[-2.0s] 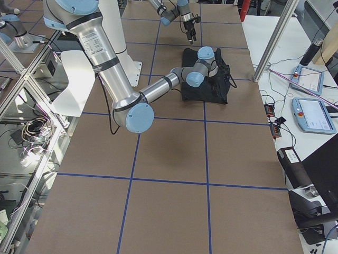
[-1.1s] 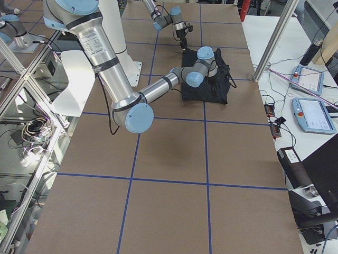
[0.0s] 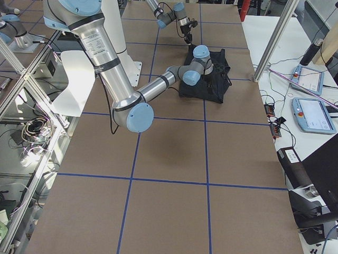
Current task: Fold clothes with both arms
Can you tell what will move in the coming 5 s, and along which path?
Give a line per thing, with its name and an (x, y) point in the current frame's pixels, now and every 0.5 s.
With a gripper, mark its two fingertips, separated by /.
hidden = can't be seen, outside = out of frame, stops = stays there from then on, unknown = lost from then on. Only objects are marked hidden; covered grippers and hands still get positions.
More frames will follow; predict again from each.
black garment: (205, 75) (212, 69) (218, 64) stops
robot's left gripper: (197, 45)/(197, 45) (219, 40)/(219, 40) (224, 38)/(223, 39) (217, 30)/(213, 35) stops
robot's right gripper: (211, 82)/(211, 93) (210, 81)/(211, 92) (210, 80)/(210, 91) (214, 71)/(213, 82) (214, 71)/(211, 80) (212, 75)/(209, 83) (212, 77)/(209, 84) (211, 78)/(210, 82) (211, 78)/(210, 84) (211, 79)/(210, 85) (211, 81)/(211, 82)

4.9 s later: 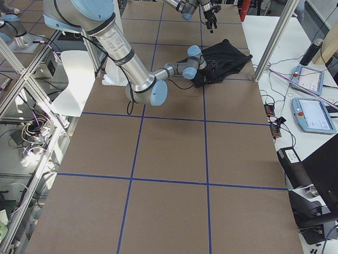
black garment: (219, 63) (218, 63) (217, 64) (212, 66) (207, 68) (201, 69) stops
robot's right gripper: (211, 81)/(211, 82) (211, 81)/(211, 81) (206, 82)/(206, 82) (188, 79)/(188, 79) (177, 75)/(177, 75) (183, 70)/(183, 76) (190, 63)/(190, 71) (192, 68)/(192, 74) (193, 71)/(193, 75) (193, 74)/(194, 77) (194, 75)/(195, 78)

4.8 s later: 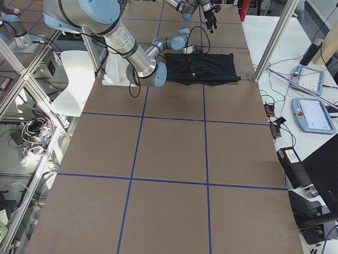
robot's right gripper: (193, 74)/(194, 78) (194, 76)/(196, 79) (191, 80)/(193, 84) (193, 69)/(195, 73) (188, 68)/(188, 73) (179, 73)/(178, 76) (177, 77)/(177, 80) (175, 81)/(175, 84) (178, 83)/(178, 86) (194, 68)/(195, 73) (206, 68)/(207, 73)

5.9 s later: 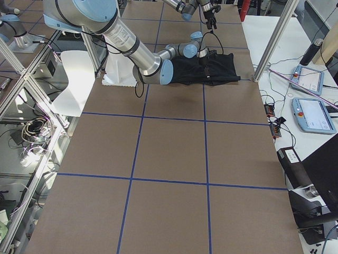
robot's left gripper: (215, 30)/(212, 34) (215, 30)/(212, 34) (215, 30)/(212, 34) (212, 31)/(210, 34) (191, 39)/(190, 41) (174, 48)/(173, 50) (171, 52)/(171, 54) (168, 55)/(168, 56) (166, 56)/(166, 57) stops
robot's right gripper: (209, 75)/(211, 80) (213, 82)/(216, 86) (212, 86)/(216, 91) (206, 71)/(207, 79) (190, 69)/(189, 78) (185, 67)/(184, 77) (185, 67)/(183, 77) (185, 67)/(183, 77) (185, 67)/(183, 77) (184, 67)/(182, 77) (182, 68)/(179, 78)

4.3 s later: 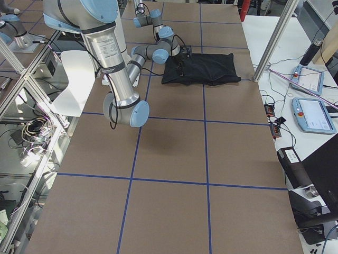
black garment: (201, 69) (201, 69) (201, 69) (201, 69) (201, 69) (201, 69) (201, 69) (199, 69) (197, 69) (190, 70) (188, 71)
robot's left gripper: (166, 57)/(166, 57) (166, 57)/(166, 57) (166, 57)/(166, 57) (166, 57)/(166, 57) (166, 57)/(166, 57) (166, 57)/(166, 57) (166, 57)/(166, 57) (166, 56)/(166, 56) (165, 54)/(165, 54) (160, 49)/(160, 49) (156, 46)/(156, 46)
robot's right gripper: (184, 67)/(183, 77) (182, 67)/(180, 77) (184, 70)/(181, 80) (186, 74)/(184, 82) (186, 77)/(184, 84) (185, 79)/(184, 83) (184, 79)/(184, 82) (184, 80)/(184, 80) (179, 77)/(179, 77) (166, 75)/(166, 75) (169, 73)/(169, 74)

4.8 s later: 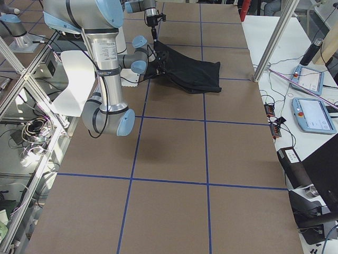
black garment: (186, 70) (190, 72) (193, 73) (196, 74) (198, 74) (201, 74) (203, 74) stops
robot's left gripper: (156, 46)/(156, 46) (160, 44)/(160, 44) (174, 41)/(174, 41) (191, 39)/(191, 39) (206, 43)/(206, 43) (215, 53)/(215, 53) (218, 59)/(218, 59) (218, 58)/(218, 60) (210, 42)/(208, 46) (207, 39)/(205, 43) (207, 38)/(205, 42)
robot's right gripper: (166, 74)/(166, 74) (174, 73)/(174, 73) (184, 70)/(184, 70) (190, 72)/(190, 72) (196, 74)/(196, 74) (201, 77)/(201, 77) (206, 80)/(206, 80) (212, 79)/(212, 82) (214, 67)/(213, 76) (204, 65)/(205, 73) (195, 62)/(196, 67)

